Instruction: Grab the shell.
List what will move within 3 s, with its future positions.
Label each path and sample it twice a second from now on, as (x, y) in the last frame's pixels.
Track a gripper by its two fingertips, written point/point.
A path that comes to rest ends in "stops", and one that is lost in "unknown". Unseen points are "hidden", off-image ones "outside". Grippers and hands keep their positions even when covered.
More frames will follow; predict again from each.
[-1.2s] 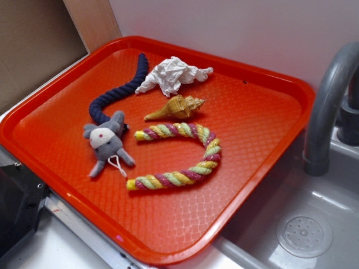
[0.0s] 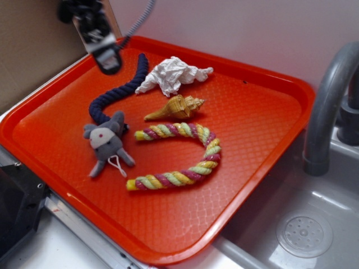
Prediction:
tan spiral seashell: (177, 108) (177, 108) (177, 108) (177, 110) (177, 112) (176, 112) (164, 72)
robot's right gripper: (119, 31)/(130, 54) (167, 45)/(178, 70) (187, 72)/(194, 99) (188, 89)/(196, 117) (191, 95)/(197, 120) (185, 98)/(192, 117) (174, 56)/(185, 72)

